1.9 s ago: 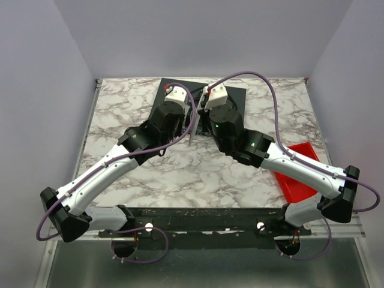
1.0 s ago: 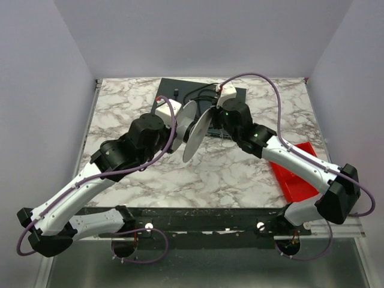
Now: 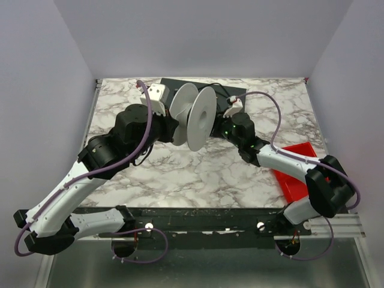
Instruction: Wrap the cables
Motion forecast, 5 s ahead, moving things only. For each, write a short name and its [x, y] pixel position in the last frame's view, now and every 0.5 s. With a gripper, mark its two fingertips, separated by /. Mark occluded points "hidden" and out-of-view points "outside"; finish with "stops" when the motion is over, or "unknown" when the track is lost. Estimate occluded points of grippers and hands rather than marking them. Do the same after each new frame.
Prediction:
white cable spool: [193, 116] [187, 103] [182, 89] [182, 95] [188, 111] [190, 127] [188, 134] [187, 129] [186, 121] [184, 114] [182, 109]
robot's left gripper: [177, 122]/[177, 122] [173, 111]/[173, 111] [168, 98]/[168, 98] [168, 96]/[168, 96] [177, 108]/[177, 108] [178, 127]/[178, 127] [175, 135]/[175, 135] [175, 130]/[175, 130] [174, 123]/[174, 123] [172, 119]/[172, 119] [172, 116]/[172, 116]
robot's right gripper: [200, 122]/[208, 121] [189, 128]/[195, 128] [184, 150]/[185, 150] [190, 138]/[190, 138] [202, 114]/[203, 114] [208, 104]/[209, 103] [215, 112]/[217, 112] [211, 122]/[214, 121] [202, 130]/[205, 129] [198, 135]/[200, 135] [198, 143]/[200, 143]

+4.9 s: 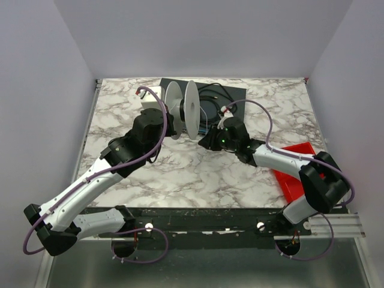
white cable spool: [183, 110] [180, 108] [179, 107] [178, 106] [181, 104] [187, 107] [190, 110] [193, 118] [196, 131] [198, 136] [200, 139]
robot's left gripper: [172, 116]/[172, 116] [169, 115]/[169, 115] [169, 114]/[169, 114] [168, 113]/[168, 113] [172, 110]/[172, 110] [178, 113]/[178, 113] [181, 114]/[181, 114] [184, 116]/[184, 116] [188, 129]/[188, 129] [189, 138]/[189, 138] [195, 143]/[195, 143]
robot's right gripper: [199, 143]/[201, 143] [195, 146]/[196, 146] [197, 147]/[199, 147] [198, 148]/[201, 148] [197, 151]/[197, 151] [196, 145]/[196, 145] [196, 139]/[196, 139] [201, 132]/[201, 132] [207, 128]/[207, 128] [216, 148]/[216, 148] [224, 151]/[224, 151]

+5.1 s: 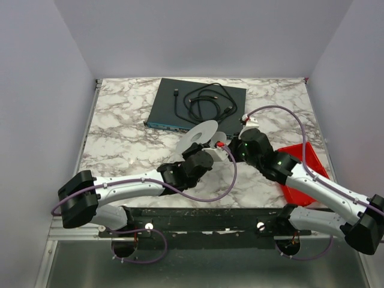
white cable spool: [201, 140] [200, 142] [198, 147] [198, 152] [200, 154] [201, 155] [201, 155] [202, 156] [203, 158] [204, 160] [204, 162]
robot's left gripper: [196, 144]/[196, 144] [194, 145]/[194, 145] [197, 150]/[197, 150] [199, 156]/[199, 156] [203, 160]/[203, 160] [204, 162]/[204, 162] [204, 162]/[204, 162] [205, 163]/[205, 163] [208, 166]/[208, 166] [209, 169]/[209, 169] [209, 174]/[209, 174]
robot's right gripper: [226, 148]/[226, 148] [226, 143]/[226, 143] [225, 148]/[225, 148] [225, 153]/[225, 153] [228, 156]/[229, 156] [230, 157]/[232, 157] [231, 149]/[232, 149] [224, 149]/[225, 149] [221, 152]/[221, 152] stops

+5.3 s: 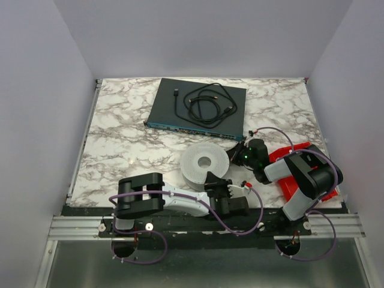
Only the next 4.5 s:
robot's left gripper: [209, 177]/[209, 177] [206, 178]/[206, 178] [204, 178]/[204, 179] [204, 178]/[204, 179] [204, 178]/[205, 180] [205, 176]/[211, 184] [205, 175]/[215, 187] [204, 167]/[217, 179] [181, 149]/[203, 156] [156, 141]/[177, 139]
robot's right gripper: [222, 155]/[222, 155] [222, 156]/[223, 157] [223, 155]/[224, 156] [226, 150]/[228, 151] [225, 150]/[228, 151] [225, 155]/[228, 156] [225, 153]/[229, 155] [226, 151]/[234, 155] [231, 133]/[246, 140] [236, 119]/[252, 126]

